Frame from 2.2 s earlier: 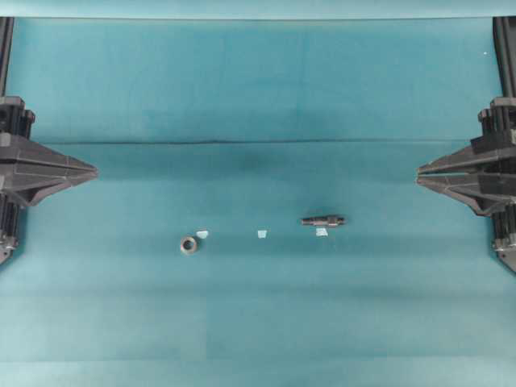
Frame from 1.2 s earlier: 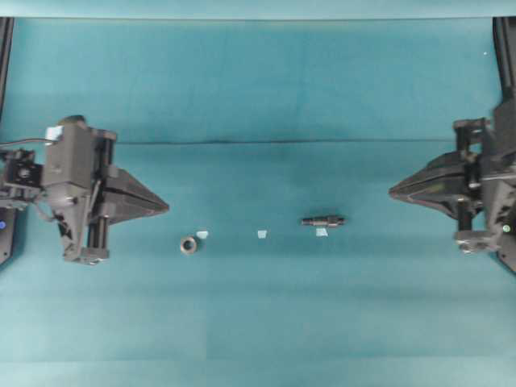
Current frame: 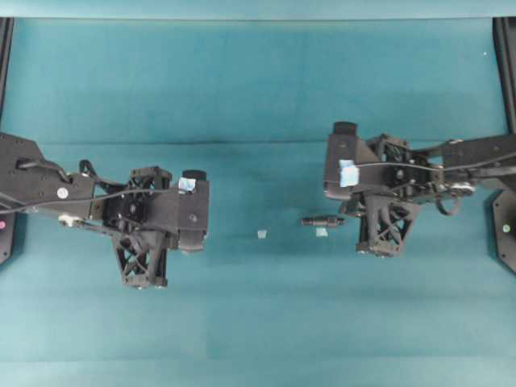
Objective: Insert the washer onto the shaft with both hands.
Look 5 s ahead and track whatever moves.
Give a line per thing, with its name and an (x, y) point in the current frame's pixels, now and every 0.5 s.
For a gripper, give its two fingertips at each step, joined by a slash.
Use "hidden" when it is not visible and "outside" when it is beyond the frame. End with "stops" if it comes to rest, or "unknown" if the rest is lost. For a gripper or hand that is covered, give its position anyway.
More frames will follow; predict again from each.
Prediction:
robot's left gripper: (190, 240)/(190, 241) (185, 241)/(185, 242) (186, 239)/(186, 244) (186, 221)/(185, 264) (190, 218)/(189, 261) (193, 222)/(193, 263) (193, 224)/(195, 264) (194, 224)/(195, 264) (194, 224)/(195, 264) (194, 224)/(195, 264) (194, 232)/(195, 257)
robot's right gripper: (341, 208)/(341, 208) (331, 210)/(331, 210) (329, 214)/(330, 208) (334, 237)/(333, 185) (335, 238)/(333, 187) (332, 240)/(330, 190) (332, 241)/(331, 191) (330, 241)/(329, 192) (330, 242)/(328, 193) (330, 242)/(328, 194) (330, 235)/(329, 201)

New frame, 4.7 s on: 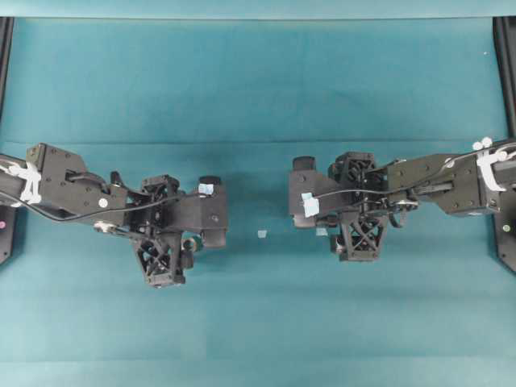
silver metal washer: (188, 245) (188, 245) (188, 245) (188, 247) (191, 246) (198, 246) (206, 245) (213, 242) (221, 240) (227, 241) (240, 242)
dark threaded metal shaft: (323, 221) (323, 221) (323, 221) (323, 221) (323, 219) (320, 222) (319, 226) (320, 228) (322, 231) (314, 245) (310, 248)
robot's left gripper: (194, 225)/(195, 264) (194, 237)/(195, 255) (194, 238)/(194, 256) (195, 239)/(195, 258) (200, 237)/(200, 256) (207, 236)/(207, 256) (216, 235)/(216, 254) (219, 230)/(219, 250) (225, 229)/(224, 249) (230, 230)/(230, 250) (242, 231)/(241, 251)
robot's right gripper: (330, 240)/(329, 195) (330, 227)/(330, 209) (330, 219)/(330, 215) (330, 220)/(330, 216) (329, 218)/(329, 214) (325, 219)/(325, 215) (328, 224)/(328, 219) (329, 228)/(329, 224) (328, 234)/(328, 230) (319, 249)/(319, 245) (316, 252)/(315, 247)

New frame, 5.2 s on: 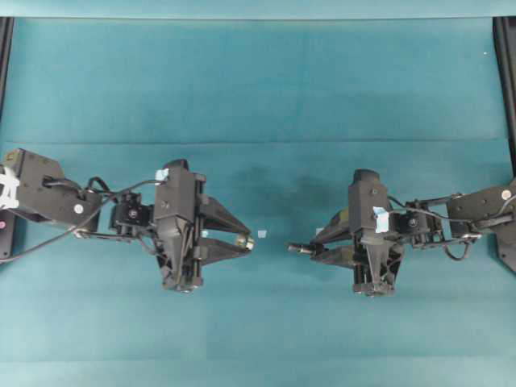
silver metal washer: (245, 242) (257, 243) (264, 243) (269, 244) (275, 246) (282, 248) (290, 250) stops
dark threaded metal shaft: (309, 249) (306, 249) (303, 249) (296, 248) (293, 249) (289, 250) stops
robot's left gripper: (249, 231)/(249, 252) (260, 232)/(260, 252) (267, 232)/(267, 252) (272, 233)/(273, 253) (277, 234)/(277, 254) (284, 236)/(284, 256) (292, 239)/(293, 258) (291, 240)/(292, 259) (293, 226)/(296, 272) (289, 223)/(292, 273) (252, 218)/(255, 269)
robot's right gripper: (315, 251)/(314, 247) (312, 252)/(312, 247) (308, 252)/(308, 247) (301, 252)/(301, 247) (300, 252)/(300, 247) (296, 252)/(296, 248) stops

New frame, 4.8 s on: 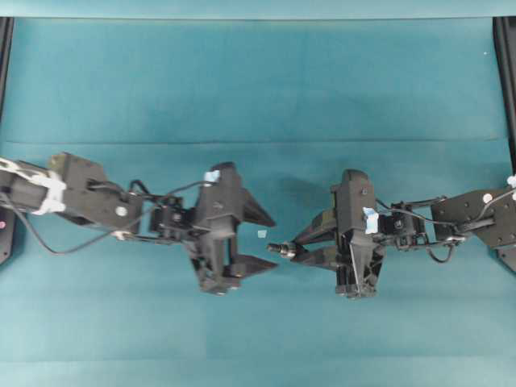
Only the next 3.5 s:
robot's left gripper: (273, 220)/(276, 271) (225, 214)/(227, 265) (205, 211)/(206, 263) stops

